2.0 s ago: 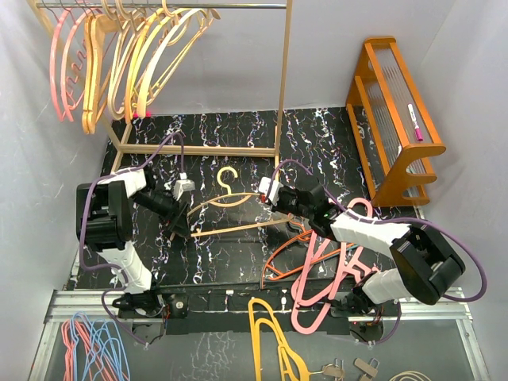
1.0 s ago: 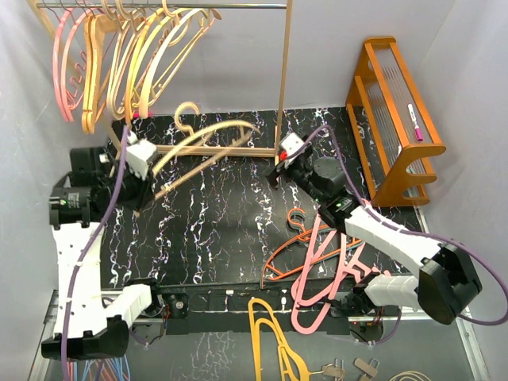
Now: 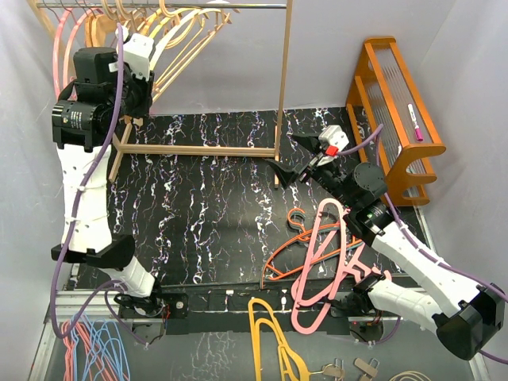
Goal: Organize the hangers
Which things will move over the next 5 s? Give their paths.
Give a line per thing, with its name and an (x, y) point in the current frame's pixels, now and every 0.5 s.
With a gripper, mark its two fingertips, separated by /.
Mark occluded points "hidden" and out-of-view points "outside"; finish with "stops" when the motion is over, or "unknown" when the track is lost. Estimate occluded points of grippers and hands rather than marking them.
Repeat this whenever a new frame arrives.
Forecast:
cream hanger: (181, 41) (180, 37) (181, 40) (181, 41) (187, 41) (190, 44) (186, 50) (190, 56) (190, 57) (192, 58) (194, 58)
pink plastic hanger: (325, 267) (325, 267) (325, 267) (325, 267) (325, 267) (325, 267) (325, 267) (324, 267) (307, 258) (283, 248) (271, 232)
orange and teal hanger: (310, 247) (310, 247) (310, 247) (310, 247) (310, 247) (310, 247) (310, 247) (309, 247) (284, 239) (240, 223) (223, 203)
robot's left gripper: (145, 98)/(151, 100) (148, 92)/(154, 94) (153, 86)/(160, 89) (148, 86)/(155, 89) (132, 80)/(168, 92) (119, 121)/(158, 145) (185, 188)/(202, 209) (183, 195)/(200, 218) (178, 194)/(197, 216) (168, 192)/(189, 214) (161, 187)/(185, 207)
robot's right gripper: (268, 158)/(292, 134) (267, 161)/(291, 138) (267, 164)/(289, 140) (268, 166)/(288, 141) (267, 168)/(287, 143) (298, 168)/(327, 164) (301, 206)/(323, 219) (306, 220)/(329, 237) (269, 214)/(294, 224) (221, 197)/(243, 209) (213, 173)/(232, 187)

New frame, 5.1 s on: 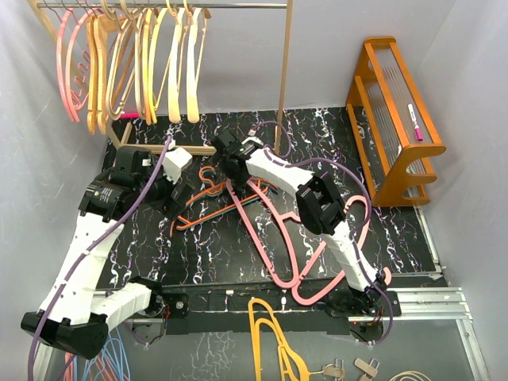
pink plastic hanger: (270, 229) (270, 227) (271, 225) (271, 224) (271, 224) (271, 224) (269, 220) (254, 217) (249, 218) (248, 220) (248, 223)
robot's left gripper: (161, 186)/(185, 207) (169, 189)/(191, 209) (184, 197)/(204, 216) (242, 188)/(267, 204) (256, 216)/(279, 219) (269, 221)/(292, 220) (276, 226)/(280, 226) (263, 226)/(267, 227) (249, 230)/(250, 233) (243, 239)/(244, 242) (243, 236)/(245, 239)
robot's right gripper: (217, 166)/(235, 182) (225, 167)/(245, 181) (277, 167)/(299, 178) (313, 161)/(332, 173) (313, 170)/(331, 180) (311, 175)/(327, 185) (319, 177)/(330, 188) (320, 178)/(330, 187) (310, 189)/(334, 175) (296, 204)/(305, 172) (292, 229)/(292, 198)

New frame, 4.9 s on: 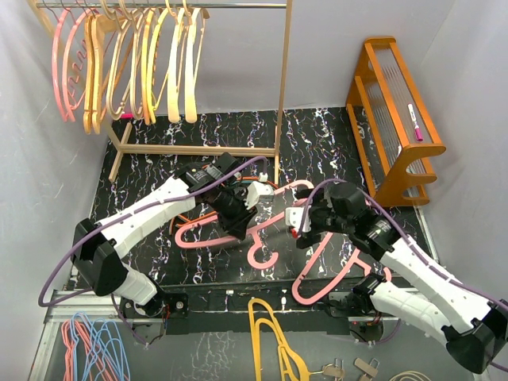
pink plastic hanger: (248, 222) (246, 228) (251, 229) (256, 229) (254, 225) (255, 220) (254, 209) (225, 171) (196, 124) (205, 121) (213, 113)
robot's left gripper: (243, 236)/(244, 239) (242, 229)/(245, 242) (207, 180)/(212, 204) (203, 209)/(199, 233) (200, 211)/(197, 232) (199, 218)/(198, 230) (199, 222)/(198, 224) (170, 208)/(171, 210) (150, 175)/(152, 176) (166, 156)/(168, 157) (175, 190)/(176, 190)
robot's right gripper: (294, 229)/(295, 196) (281, 214)/(281, 211) (288, 227)/(288, 224) (290, 226)/(289, 223) (291, 224)/(291, 221) (292, 219)/(292, 217) (292, 220)/(292, 210) (283, 176)/(305, 146) (273, 157)/(300, 130) (266, 160)/(291, 136) (249, 148)/(271, 122)

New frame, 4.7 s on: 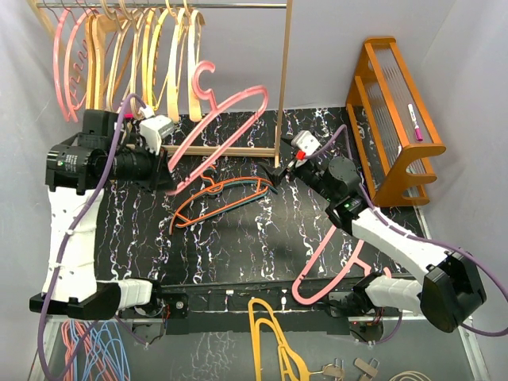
cream hanger: (194, 58) (193, 59) (174, 54) (152, 50) (142, 49) (142, 49) (143, 49) (139, 49) (141, 49) (145, 50) (147, 51)
pink plastic hanger: (214, 127) (213, 102) (181, 60) (156, 47) (148, 46) (157, 48) (159, 47) (151, 45) (155, 46) (166, 57) (183, 95)
robot's left gripper: (176, 185)/(177, 186) (175, 172)/(177, 173) (167, 120)/(169, 121) (137, 113)/(139, 113) (131, 105)/(134, 105) (137, 105)/(139, 105) (142, 108)/(144, 109) (131, 98)/(133, 99) (134, 103)/(136, 103) (135, 104)/(137, 105) (140, 156)/(142, 158)
robot's right gripper: (259, 161)/(281, 137) (246, 150)/(266, 123) (250, 157)/(270, 129) (253, 165)/(272, 138) (254, 170)/(273, 143) (255, 173)/(274, 146) (255, 175)/(274, 149) (252, 183)/(267, 155) (256, 167)/(276, 141) (252, 161)/(273, 136) (248, 177)/(258, 142)

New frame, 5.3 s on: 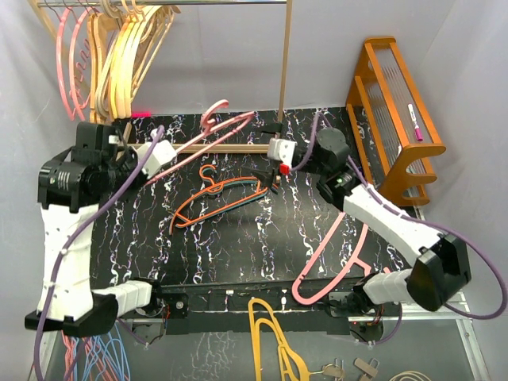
pink plastic hanger: (198, 144) (218, 162) (245, 183) (254, 181) (258, 177) (247, 163) (213, 133) (178, 103) (166, 58) (162, 49) (163, 55)
robot's left gripper: (140, 184)/(141, 185) (149, 192)/(150, 193) (175, 196)/(178, 206) (192, 197)/(193, 201) (190, 196)/(190, 198) (182, 198)/(182, 200) (154, 208)/(156, 209) (147, 159)/(149, 160) (143, 118)/(145, 118) (141, 104)/(143, 105) (143, 108)/(145, 108)
robot's right gripper: (241, 166)/(248, 129) (226, 151)/(225, 147) (255, 180)/(254, 177) (267, 177)/(267, 174) (272, 175)/(271, 172) (272, 185)/(271, 151) (291, 129)/(316, 99) (291, 145)/(313, 119) (293, 149)/(316, 123) stops

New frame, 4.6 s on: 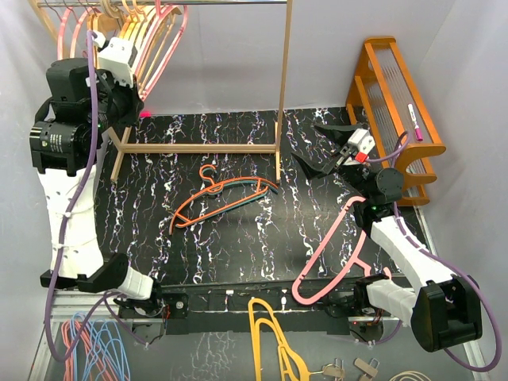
pink plastic hanger: (161, 48) (164, 58) (179, 54) (176, 55) (173, 55) stops
robot's left gripper: (140, 102)/(143, 102) (143, 109)/(145, 110) (109, 115)/(149, 125) (166, 207)/(183, 230) (175, 219)/(191, 237) (175, 216)/(192, 232) (169, 213)/(186, 229) (172, 207)/(183, 216) (174, 200)/(186, 208) (179, 205)/(185, 209) (184, 206)/(185, 206)
robot's right gripper: (292, 150)/(315, 124) (291, 152)/(312, 126) (291, 151)/(313, 127) (268, 183)/(286, 167) (233, 182)/(238, 159) (235, 192)/(237, 182) (243, 194)/(243, 192) (250, 191)/(251, 189) stops

